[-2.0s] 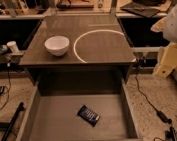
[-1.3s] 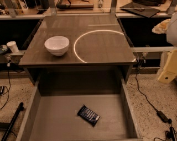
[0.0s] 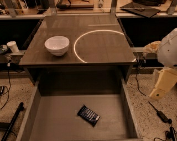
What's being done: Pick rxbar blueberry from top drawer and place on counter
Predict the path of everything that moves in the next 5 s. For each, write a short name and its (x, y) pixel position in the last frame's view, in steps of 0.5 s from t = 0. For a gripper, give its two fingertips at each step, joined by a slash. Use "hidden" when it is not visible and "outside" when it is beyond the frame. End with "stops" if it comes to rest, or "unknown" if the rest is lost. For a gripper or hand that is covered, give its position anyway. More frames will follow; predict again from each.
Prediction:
gripper with yellow fingers: (150, 100)/(144, 50) (147, 106)/(140, 55) (143, 109)/(136, 59) (139, 111)/(132, 62) (134, 112)/(127, 65) (129, 112)/(123, 67) (124, 113)/(118, 69) (118, 115)/(113, 71) (114, 114)/(111, 72) (112, 115)/(110, 72) (111, 119)/(109, 77)

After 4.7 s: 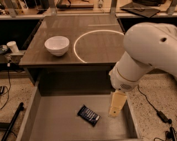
gripper with yellow fingers: (112, 116)/(110, 74) (110, 120)/(108, 79) (105, 124)/(103, 85) (101, 128)/(101, 88) (98, 131)/(100, 91) (96, 134)/(98, 94) (94, 135)/(96, 96) (91, 133)/(93, 95) (88, 131)/(90, 93) (88, 130)/(90, 93) (90, 130)/(90, 94)

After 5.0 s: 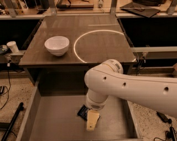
gripper with yellow fingers: (90, 130)/(90, 94) (89, 131)/(90, 96) (88, 131)/(89, 97) (87, 130)/(88, 97) (86, 129)/(88, 96) (86, 129)/(88, 97) (87, 130)/(88, 99) (87, 129)/(87, 99) (86, 129)/(87, 99) (87, 128)/(89, 99) (88, 128)/(89, 99)

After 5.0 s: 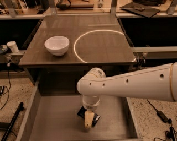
dark blue RXBAR blueberry: (89, 116) (89, 116) (89, 116) (89, 116) (89, 116) (89, 116) (89, 116) (89, 116) (89, 116) (88, 111) (88, 111)
gripper with yellow fingers: (88, 128)/(89, 99) (88, 128)/(88, 99) (88, 130)/(89, 100) (88, 130)/(88, 101) (88, 129)/(88, 101) (88, 129)/(89, 102) (88, 128)/(89, 102) (89, 128)/(89, 102) (89, 127)/(90, 103) (90, 119)/(91, 106) (90, 120)/(91, 104)

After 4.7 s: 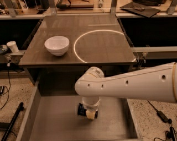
dark blue RXBAR blueberry: (88, 111) (88, 111) (88, 111) (88, 111) (87, 111) (88, 109) (88, 106) (88, 104) (87, 101) (87, 99) (88, 94)
gripper with yellow fingers: (91, 119)/(91, 105) (90, 121)/(91, 104) (90, 121)/(91, 104) (90, 119)/(91, 105) (90, 118)/(92, 106) (91, 115)/(92, 104) (91, 113)/(92, 101) (91, 111)/(92, 99) (91, 108)/(92, 96) (91, 106)/(92, 93) (92, 101)/(92, 89)

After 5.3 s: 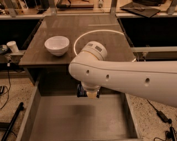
dark blue RXBAR blueberry: (88, 91) (96, 85) (102, 82) (108, 79) (119, 74) (124, 72) (128, 72) (125, 69) (122, 65) (116, 60) (113, 57)
gripper with yellow fingers: (92, 98)/(92, 85) (99, 92)/(99, 79) (106, 88)/(106, 76) (111, 86)/(113, 74) (123, 82)/(126, 69) (128, 80)/(131, 68) (132, 81)/(136, 68) (129, 77)/(132, 64) (126, 73)/(128, 60) (119, 67)/(121, 55) (116, 64)/(118, 52)

